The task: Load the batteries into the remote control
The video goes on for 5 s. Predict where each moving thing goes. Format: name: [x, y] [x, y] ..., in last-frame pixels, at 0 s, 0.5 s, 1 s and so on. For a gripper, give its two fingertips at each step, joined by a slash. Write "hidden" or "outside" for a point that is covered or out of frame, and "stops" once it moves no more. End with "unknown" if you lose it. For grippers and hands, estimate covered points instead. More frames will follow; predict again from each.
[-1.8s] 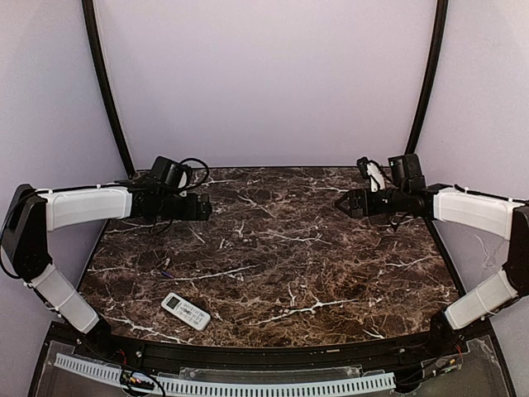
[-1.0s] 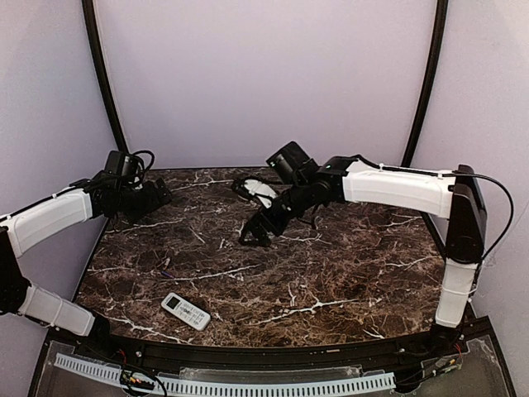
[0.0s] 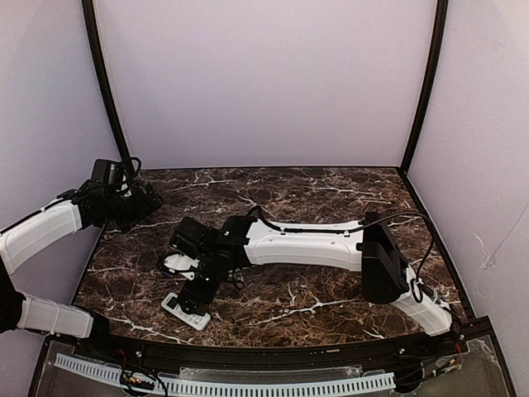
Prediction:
white remote control: [186, 311] [186, 311] [186, 311] [190, 305] [237, 282] [278, 269] [288, 269] [288, 271] [285, 238] [284, 192] [285, 173]
left gripper: [163, 203]/[151, 185] [163, 205]/[151, 187] [162, 208]/[150, 191] [161, 209]/[148, 192] [166, 207]/[153, 191] [177, 204]/[166, 186] [179, 203]/[170, 186] [183, 200]/[173, 184] [197, 194]/[184, 181] [237, 206]/[223, 192] [280, 219]/[271, 197]
right gripper: [181, 309]/[201, 314] [178, 318]/[197, 322] [181, 322]/[200, 326] [193, 316]/[210, 316] [241, 293]/[255, 289] [281, 280]/[293, 277] [282, 278]/[295, 272] [276, 275]/[290, 269] [272, 239]/[284, 234] [274, 190]/[283, 185] [280, 170]/[286, 165]

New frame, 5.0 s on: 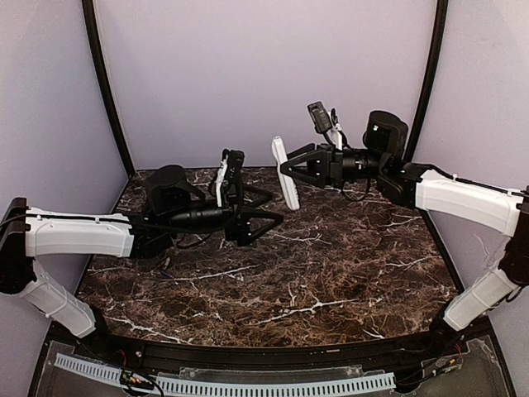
white remote control: [285, 173] [287, 171] [288, 172] [288, 177] [283, 178] [282, 182] [286, 186] [293, 195] [298, 211] [298, 227] [295, 236]
white battery cover: hidden hidden hidden hidden [278, 187] [279, 190] [282, 194] [289, 204] [293, 223] [294, 240] [292, 247]
left gripper: [283, 219]/[274, 196] [298, 212]/[289, 189] [304, 204]/[293, 188] [303, 205]/[292, 193] [295, 202]/[284, 195] [292, 205]/[279, 199] [296, 209]/[281, 204] [299, 216]/[284, 211] [284, 249]/[279, 227] [282, 264]/[281, 239] [297, 261]/[288, 243]
right gripper: [280, 170]/[286, 165] [284, 167]/[289, 161] [284, 170]/[290, 162] [285, 171]/[290, 161] [283, 173]/[289, 166] [284, 173]/[290, 167] [289, 174]/[293, 167] [292, 182]/[298, 174] [293, 198]/[301, 191] [292, 214]/[300, 207] [289, 223]/[297, 216]

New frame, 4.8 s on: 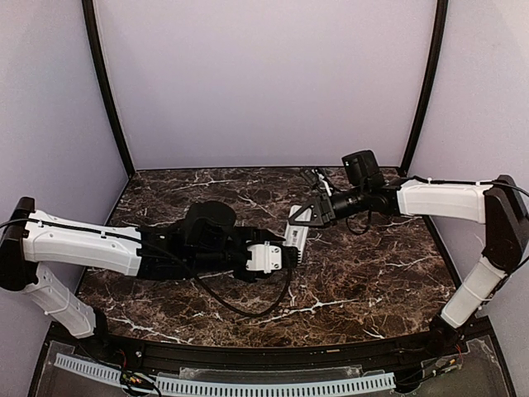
left gripper: [296, 261]/[287, 242] [299, 263]/[289, 245] [301, 266]/[291, 247] [302, 268]/[291, 250] [301, 272]/[289, 254] [301, 274]/[290, 256] [301, 273]/[291, 256] [301, 273]/[291, 255] [300, 270]/[291, 251] [299, 266]/[291, 246] [299, 264]/[290, 244]
right gripper: [289, 222]/[298, 215] [288, 226]/[296, 219] [287, 230]/[295, 223] [286, 233]/[294, 225] [285, 234]/[294, 226] [285, 233]/[294, 225] [285, 233]/[294, 225] [284, 233]/[293, 224] [285, 230]/[294, 222] [286, 226]/[295, 219] [288, 222]/[296, 215]

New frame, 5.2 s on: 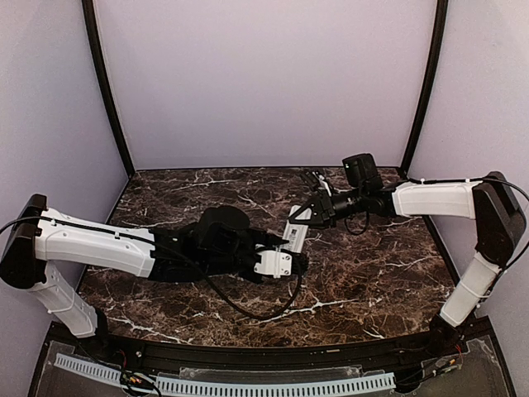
white remote control: [294, 233] [302, 222] [305, 221] [306, 221] [306, 221] [306, 221] [308, 220] [311, 220] [312, 226] [314, 229] [315, 233]
white battery cover: [291, 243] [296, 232] [299, 229] [300, 229] [300, 229] [298, 228] [288, 224] [271, 234] [269, 248] stops
left gripper: [298, 261]/[289, 241] [291, 215]/[285, 209] [295, 231]/[291, 224] [298, 237]/[295, 229] [299, 237]/[296, 229] [296, 236]/[294, 228] [282, 231]/[281, 224] [266, 230]/[263, 224] [252, 238]/[249, 232] [253, 241]/[250, 235] [213, 243]/[210, 237]
right gripper: [289, 220]/[298, 213] [299, 209]/[308, 204] [302, 207]/[311, 203] [302, 208]/[312, 203] [302, 208]/[312, 203] [302, 207]/[312, 203] [306, 207]/[316, 203] [310, 207]/[320, 204] [311, 214]/[321, 210] [312, 216]/[322, 212] [312, 220]/[322, 216]

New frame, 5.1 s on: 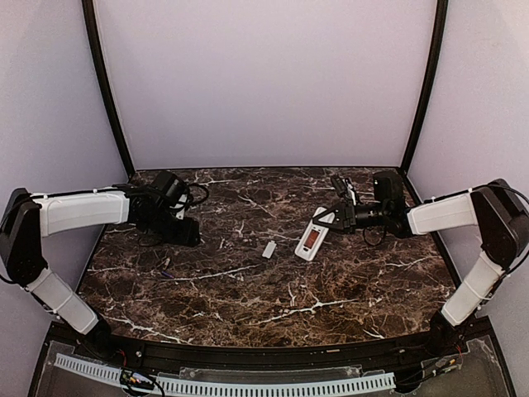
white remote control: [315, 234] [310, 240] [308, 241] [308, 242] [307, 240] [307, 241] [308, 241] [309, 240] [310, 239] [307, 236] [300, 230]
small dark battery: [166, 264] [166, 264] [166, 264] hidden hidden [191, 262] hidden hidden hidden hidden hidden
left gripper: [200, 243]/[198, 237] [184, 252]/[179, 249] [176, 256]/[168, 254] [172, 265]/[164, 264] [175, 264]/[168, 262] [187, 262]/[181, 260] [198, 263]/[193, 261] [205, 265]/[200, 263] [211, 265]/[206, 263] [218, 254]/[214, 251] [254, 231]/[252, 227]
right gripper: [312, 221]/[322, 217] [308, 227]/[317, 222] [304, 227]/[315, 222] [303, 229]/[314, 224] [303, 227]/[313, 222] [303, 227]/[314, 223] [304, 228]/[315, 223] [305, 228]/[316, 223] [305, 228]/[316, 222] [303, 223]/[313, 218] [298, 217]/[309, 212]

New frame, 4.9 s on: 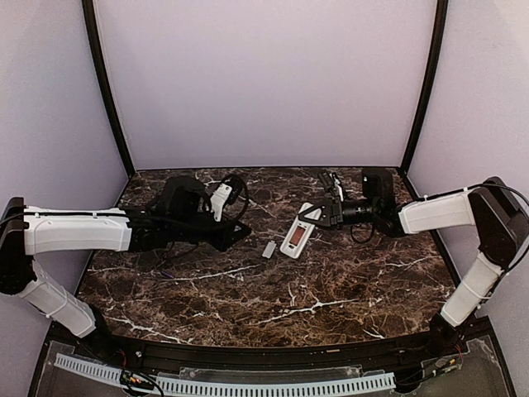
white remote control: [301, 230] [294, 229] [289, 228] [289, 227] [289, 227] [289, 228] [290, 232] [291, 234] [305, 236] [308, 238] [310, 234]
small dark battery: hidden hidden hidden [290, 222] hidden hidden [289, 235] [290, 237] [302, 244] [297, 256] [291, 262]
left gripper: [250, 232]/[249, 228] [276, 225]/[274, 222] [289, 226]/[288, 223] [293, 228]/[291, 224] [295, 228]/[293, 224] [294, 229]/[292, 225] [290, 239]/[287, 234] [285, 245]/[283, 239] [265, 257]/[267, 251] [260, 262]/[263, 256] [270, 268]/[273, 263]
right gripper: [298, 217]/[309, 213] [294, 215]/[304, 211] [289, 213]/[299, 209] [288, 212]/[299, 208] [288, 212]/[299, 208] [288, 214]/[299, 210] [289, 218]/[300, 214] [290, 221]/[301, 217] [298, 225]/[310, 223] [300, 229]/[312, 230] [302, 227]/[315, 230]

